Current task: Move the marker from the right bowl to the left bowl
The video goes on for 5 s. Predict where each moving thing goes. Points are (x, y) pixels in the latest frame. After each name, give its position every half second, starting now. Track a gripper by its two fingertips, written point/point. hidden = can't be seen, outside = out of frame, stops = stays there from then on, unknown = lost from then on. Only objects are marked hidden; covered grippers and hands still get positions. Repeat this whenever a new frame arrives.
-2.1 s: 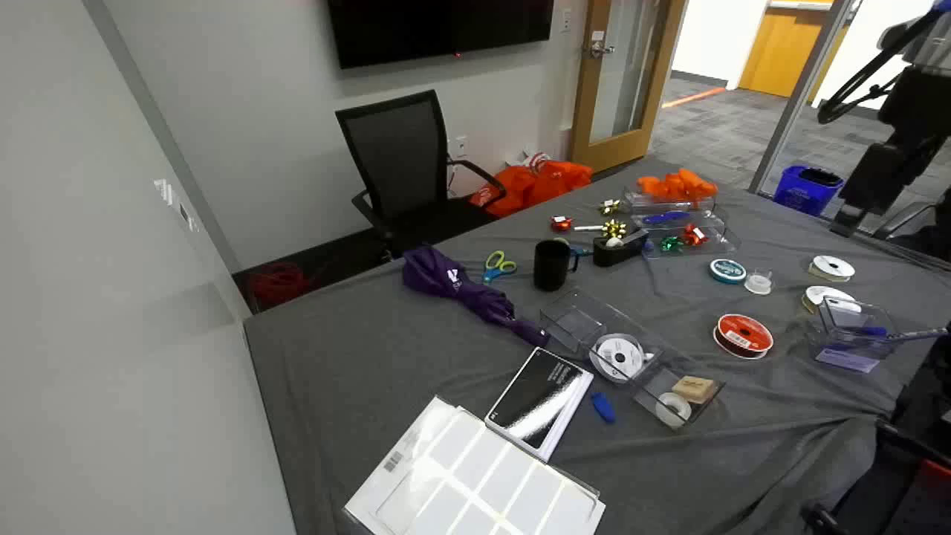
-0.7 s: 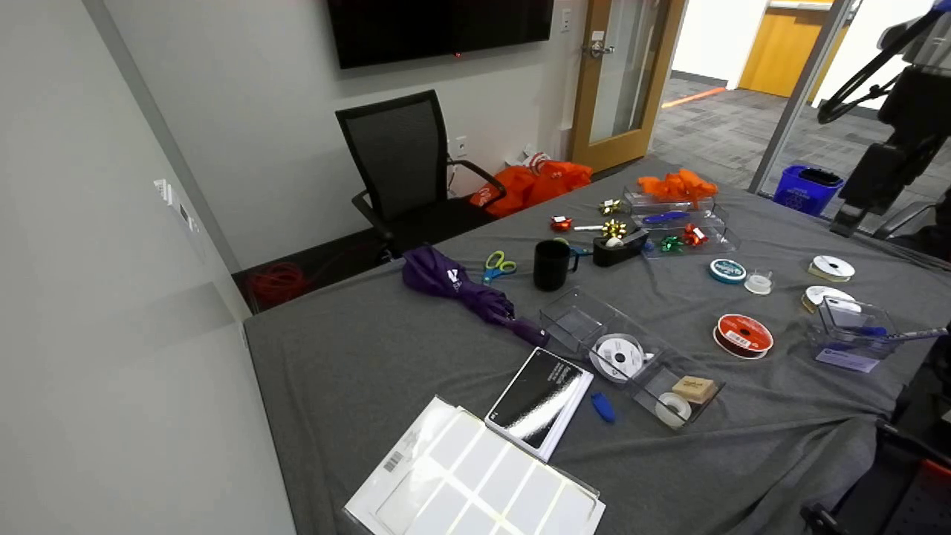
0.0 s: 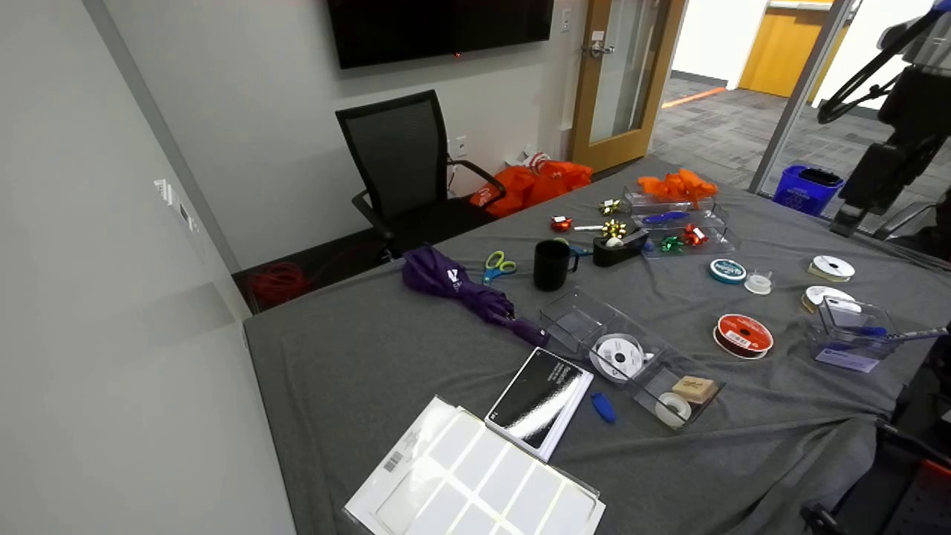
gripper: (873, 211)/(842, 230) (873, 211)/(842, 230) (873, 211)/(842, 230) (873, 211)/(842, 230) (873, 211)/(842, 230) (881, 238)/(849, 257) (904, 251)/(870, 274) (898, 263)/(862, 289) (896, 283)/(852, 308) (882, 296)/(837, 320) (883, 315)/(839, 338)

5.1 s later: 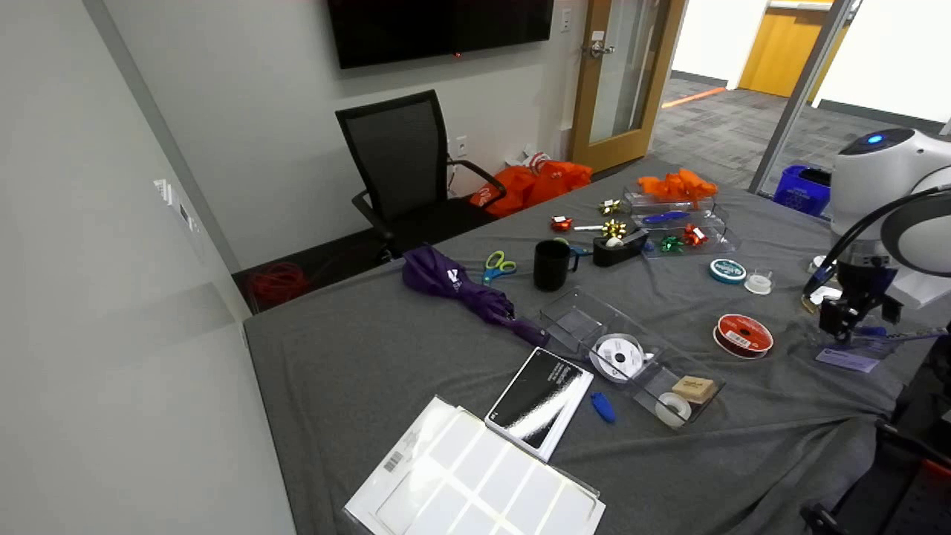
gray marker with blue cap: (850, 328) (850, 328) (850, 328) (848, 327) (856, 328) (859, 315) (847, 293) (799, 280) (751, 294) (727, 320) (703, 346)
gripper: (888, 322)/(845, 345) (898, 332)/(857, 357) (888, 329)/(851, 350) (878, 338)/(862, 346) (898, 335)/(889, 340) (915, 325)/(906, 330) (917, 298)/(908, 301) (859, 279)/(851, 278) (804, 302)/(797, 301) (766, 331)/(760, 332) (750, 351)/(744, 353)

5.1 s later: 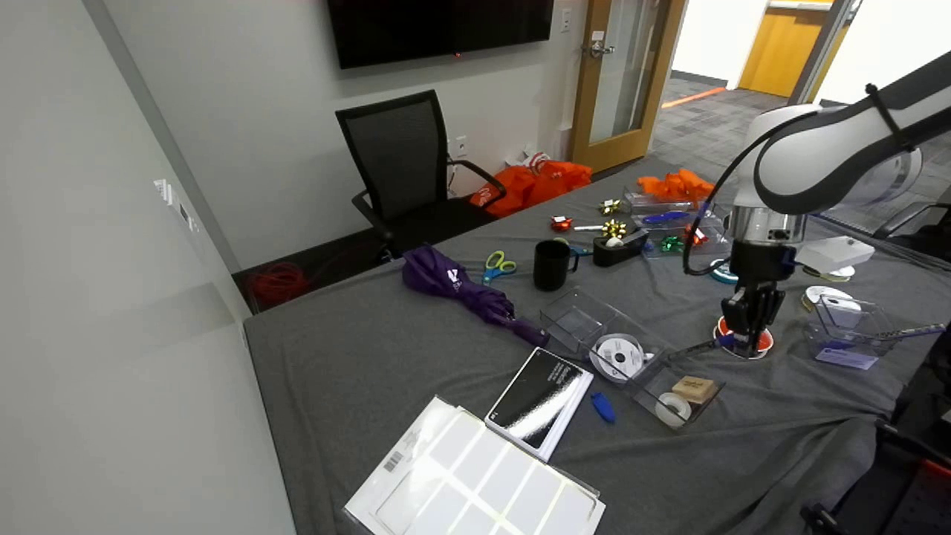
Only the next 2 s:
gray marker with blue cap: (700, 349) (692, 349) (704, 373) stops
gripper: (749, 352)/(743, 355) (734, 349)/(728, 352) (734, 335)/(712, 345) (754, 329)/(726, 344) (826, 306)/(801, 326)

